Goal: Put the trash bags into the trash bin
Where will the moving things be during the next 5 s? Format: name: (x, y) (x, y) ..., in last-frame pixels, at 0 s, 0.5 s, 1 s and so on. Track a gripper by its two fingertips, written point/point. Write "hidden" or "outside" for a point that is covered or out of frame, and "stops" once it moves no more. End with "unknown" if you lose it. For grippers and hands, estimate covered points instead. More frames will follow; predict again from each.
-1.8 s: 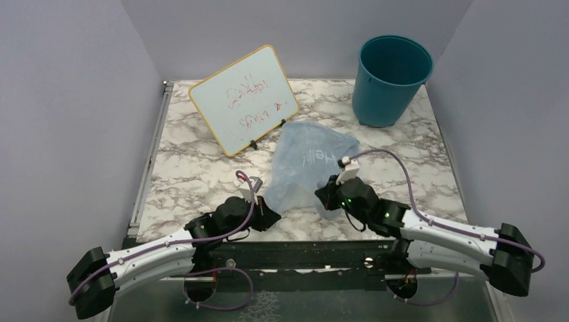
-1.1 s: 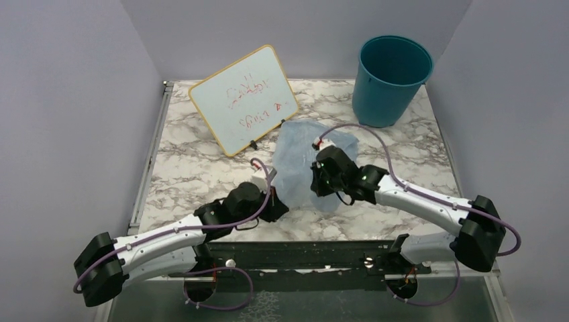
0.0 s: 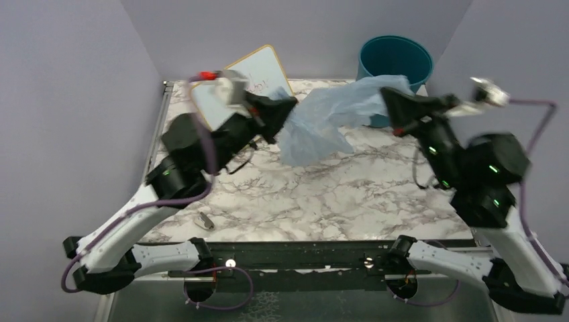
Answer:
light blue plastic trash bag: (331, 117) (300, 164) (317, 152) (333, 141) (341, 121) (333, 120) (334, 122) (335, 130) (336, 143) (335, 155) (334, 166)
robot's left gripper: (298, 103)/(298, 103) (281, 215)/(281, 215) (237, 131)/(238, 131) (297, 143)/(297, 143) (278, 220)/(278, 220) (249, 130)/(250, 132) (283, 173)/(284, 173) (280, 210)/(280, 210) (256, 125)/(258, 126) (276, 195)/(276, 195) (278, 182)/(289, 187)
robot's right gripper: (376, 88)/(376, 88) (345, 185)/(345, 185) (392, 125)/(392, 125) (374, 97)/(374, 97) (348, 200)/(348, 200) (391, 117)/(391, 117) (348, 142)/(348, 142) (345, 194)/(345, 194) (385, 112)/(385, 112) (345, 166)/(345, 166) (350, 149)/(350, 149)

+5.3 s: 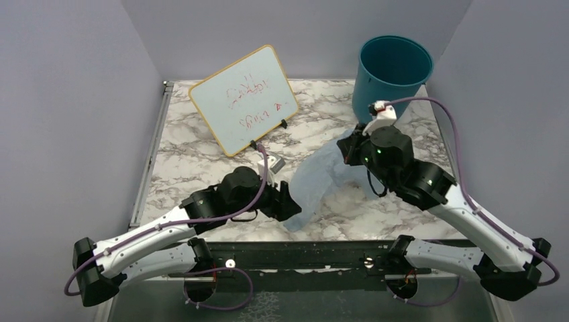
light blue plastic trash bag: (333, 173) (335, 168) (337, 162) (326, 155) (307, 147) (288, 139) (283, 138) (283, 139) (287, 139) stops
robot's left gripper: (289, 202)/(301, 209) (282, 205)/(300, 214) (261, 185)/(283, 194) (294, 179)/(294, 179) (271, 115)/(271, 115) (274, 128)/(274, 128) (285, 126)/(285, 126) (286, 126)/(286, 126) (291, 130)/(291, 130) (284, 131)/(292, 130) (294, 145)/(302, 149)
robot's right gripper: (340, 140)/(340, 140) (324, 133)/(324, 133) (324, 129)/(324, 129) (331, 119)/(331, 119) (319, 83)/(319, 83) (300, 146)/(300, 146) (284, 151)/(286, 149) (286, 151)/(288, 146) (285, 140)/(288, 137) (287, 136)/(287, 136) (285, 133)/(285, 133)

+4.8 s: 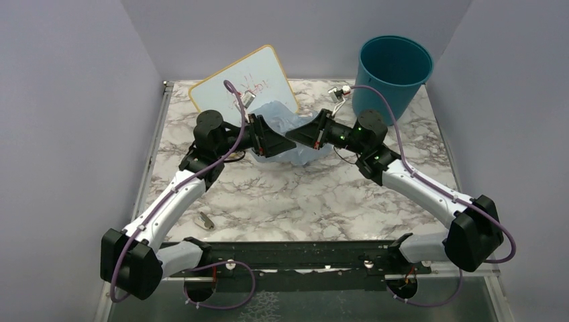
light blue plastic trash bag: (288, 136) (293, 138) (296, 138) (295, 137) (288, 143) (281, 147) (271, 152) (257, 152) (247, 153) (245, 154) (238, 159)
teal trash bin: (391, 79) (391, 79) (391, 79) (391, 79) (391, 79) (391, 79) (392, 90) (352, 114) (327, 133) (317, 143) (313, 146)
robot's left gripper: (288, 139)/(296, 143) (305, 150)/(309, 153) (302, 148)/(302, 148) (294, 146)/(294, 146) (286, 150)/(286, 150) (281, 145)/(281, 145) (273, 148)/(273, 148) (253, 138)/(253, 138) (231, 139)/(231, 139) (229, 140)/(229, 140) (227, 142)/(227, 142)
robot's right gripper: (286, 134)/(286, 134) (283, 135)/(284, 135) (287, 118)/(298, 115) (358, 68)/(382, 70) (359, 67)/(384, 67) (356, 70)/(374, 69) (360, 76)/(362, 76) (330, 112)/(332, 111) (307, 160)/(308, 158) (302, 167)/(303, 165) (303, 174)/(309, 161)

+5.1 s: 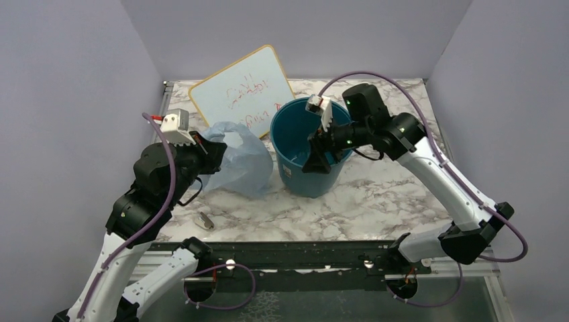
light blue plastic trash bag: (236, 160) (222, 173) (238, 188) (241, 187) (242, 185) (239, 177) (235, 168) (229, 137) (257, 122) (285, 107) (300, 101)
robot's left gripper: (226, 143)/(226, 143) (236, 157)/(236, 157) (245, 165)/(245, 165) (248, 166)/(248, 166) (248, 165)/(248, 165) (248, 163)/(248, 163) (244, 159)/(244, 159) (232, 150)/(232, 150) (238, 142)/(238, 142) (269, 133)/(269, 133) (276, 131)/(276, 131)
robot's right gripper: (302, 169)/(310, 154) (320, 194)/(324, 176) (302, 231)/(306, 209) (281, 229)/(292, 204) (267, 221)/(286, 201) (252, 214)/(275, 200) (245, 203)/(245, 203) (226, 156)/(226, 156) (233, 122)/(233, 122) (328, 105)/(328, 105) (306, 153)/(306, 153)

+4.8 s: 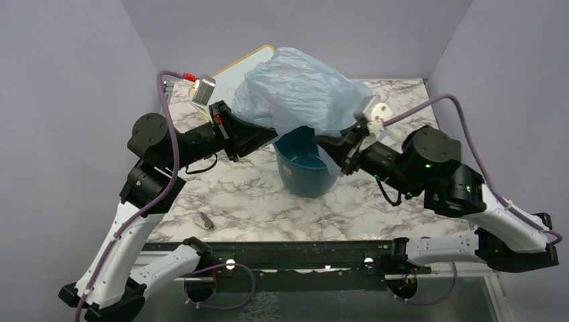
light blue plastic trash bag: (302, 98) (297, 106) (294, 109) (294, 110) (297, 112) (298, 115) (300, 118) (300, 122) (316, 121) stops
robot's left gripper: (277, 130)/(277, 130) (275, 129)/(275, 129) (277, 121)/(277, 121) (278, 100)/(278, 100) (279, 108)/(279, 108) (283, 107)/(283, 107) (301, 101)/(301, 101) (324, 94)/(324, 94) (353, 92)/(353, 92) (356, 107)/(356, 107) (320, 83)/(335, 88)
robot's right gripper: (315, 136)/(315, 136) (316, 146)/(316, 145) (318, 118)/(318, 118) (303, 129)/(305, 126) (334, 126)/(354, 111) (317, 140)/(322, 136) (358, 104)/(368, 100) (324, 122)/(330, 120) (367, 113)/(376, 112) (372, 126)/(389, 126) (365, 112)/(391, 112)

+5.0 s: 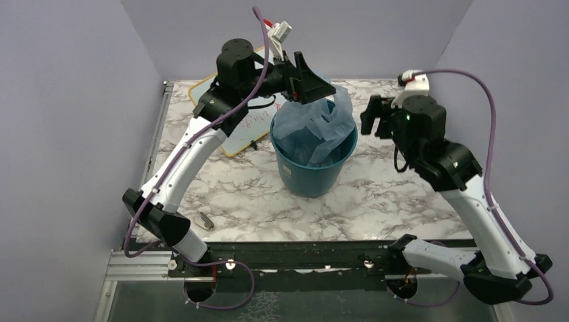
light blue plastic trash bag: (317, 124) (315, 125) (315, 126) (314, 125) (313, 126) (312, 128) (312, 130) (312, 135) (309, 141) stops
robot's left gripper: (320, 84)/(335, 88) (276, 101)/(296, 113) (286, 119)/(299, 125) (300, 125)/(305, 127) (304, 128)/(308, 129) (303, 136)/(305, 136) (300, 134)/(302, 135) (286, 122)/(293, 125) (265, 116)/(274, 119) (264, 115)/(273, 117) (278, 115)/(290, 119)
robot's right gripper: (364, 113)/(390, 113) (359, 110)/(378, 111) (343, 119)/(359, 117) (326, 117)/(338, 115) (307, 106)/(317, 105) (296, 104)/(306, 103) (296, 111)/(299, 110) (306, 131)/(306, 131) (302, 146)/(302, 146) (307, 141)/(307, 141) (305, 124)/(308, 123)

